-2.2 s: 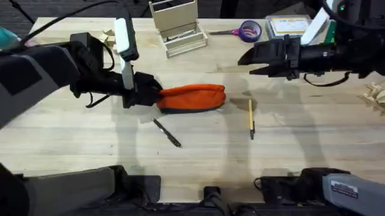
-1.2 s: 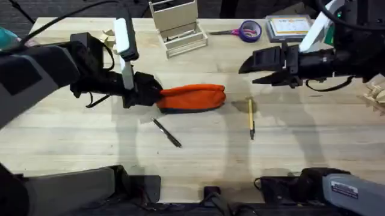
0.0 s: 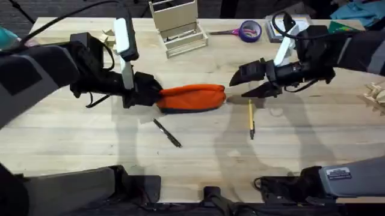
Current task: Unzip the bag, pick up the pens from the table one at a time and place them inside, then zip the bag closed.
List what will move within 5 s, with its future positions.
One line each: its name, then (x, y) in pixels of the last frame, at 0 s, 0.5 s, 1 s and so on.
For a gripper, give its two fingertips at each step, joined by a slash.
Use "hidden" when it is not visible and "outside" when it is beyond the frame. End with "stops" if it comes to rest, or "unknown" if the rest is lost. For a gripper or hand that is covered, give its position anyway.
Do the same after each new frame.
orange zippered pencil pouch: (191, 98) (191, 98) (191, 98) (191, 98) (191, 98) (191, 98) (190, 97) (185, 97) (177, 98) (170, 100) (172, 98)
robot's left gripper: (165, 93)/(165, 93) (165, 93)/(165, 93) (165, 93)/(165, 93) (165, 93)/(165, 93) (165, 93)/(165, 93) (165, 93)/(165, 93) (165, 93)/(165, 93) (163, 93)/(163, 93) (157, 92)/(157, 92) (152, 91)/(152, 91) (152, 91)/(152, 91)
robot's right gripper: (231, 83)/(242, 93) (226, 82)/(237, 90) (221, 86)/(234, 93) (214, 88)/(226, 96) (214, 89)/(219, 93) (220, 86)/(220, 86) (219, 85)/(220, 85) (212, 89)/(212, 89) (188, 93)/(188, 93) (173, 94)/(173, 94) (172, 92)/(172, 92)

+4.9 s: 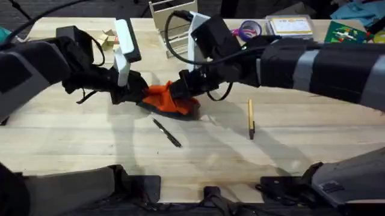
orange zippered pencil pouch: (169, 100) (185, 91) stops
robot's left gripper: (152, 91)/(152, 91) (162, 91)/(162, 91) stops
robot's right gripper: (171, 94)/(171, 94) (176, 39)/(201, 42) (195, 38)/(219, 43) (210, 37)/(233, 44) (223, 53)/(245, 54) (215, 65)/(233, 67) (220, 63)/(234, 70) (222, 62)/(235, 69) (220, 63)/(233, 70) (212, 66)/(225, 69) (209, 76)/(219, 65)

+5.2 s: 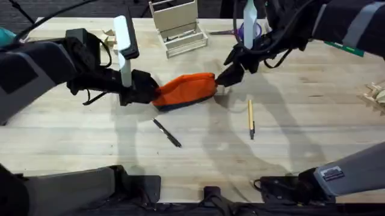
robot's right gripper: (214, 79)/(223, 63) (223, 78)/(233, 58) (218, 79)/(220, 55) (223, 82)/(224, 60) (218, 86)/(217, 63) (213, 86)/(212, 63) (211, 85)/(210, 70) (211, 80)/(210, 73) (210, 78)/(210, 74) (210, 76)/(210, 76) (210, 74)/(210, 74)

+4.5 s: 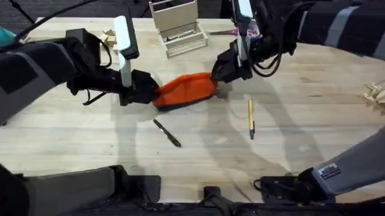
robot's right gripper: (210, 76)/(210, 76) (210, 74)/(210, 74) (200, 76)/(200, 76) (175, 85)/(175, 85) (173, 80)/(173, 80) (183, 85)/(178, 55) (206, 74)/(206, 39) (208, 70)/(214, 36) (202, 62)/(220, 42) (200, 60)/(223, 52) (203, 65)/(226, 58)

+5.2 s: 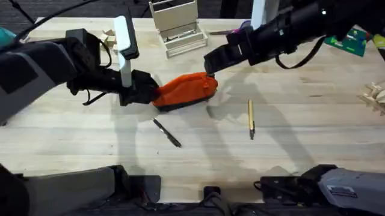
robot's right gripper: (207, 68)/(231, 61) (205, 72)/(229, 68) (196, 81)/(222, 76) (192, 79)/(220, 75) (192, 80)/(221, 77) (189, 82)/(215, 79) (195, 80)/(209, 79) (200, 81)/(203, 81) (201, 81)/(201, 81) (181, 81)/(181, 81) (162, 86)/(162, 86)

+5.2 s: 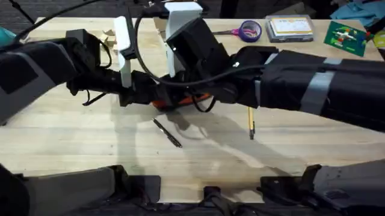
robot's left gripper: (162, 92)/(162, 92) (160, 92)/(160, 92) (161, 92)/(161, 92) (159, 79)/(165, 104) (160, 83)/(166, 107) (153, 68)/(160, 94) (151, 71)/(157, 96) (147, 62)/(153, 89) (144, 60)/(150, 87) stops
robot's right gripper: (157, 90)/(158, 90) (150, 97)/(169, 86) (160, 106)/(184, 85) (172, 99)/(198, 80) (179, 87)/(202, 66) (185, 73)/(203, 46) (185, 79)/(195, 47) (181, 66)/(191, 30) (183, 69)/(191, 32) (186, 64)/(186, 63) (184, 77)/(184, 77)

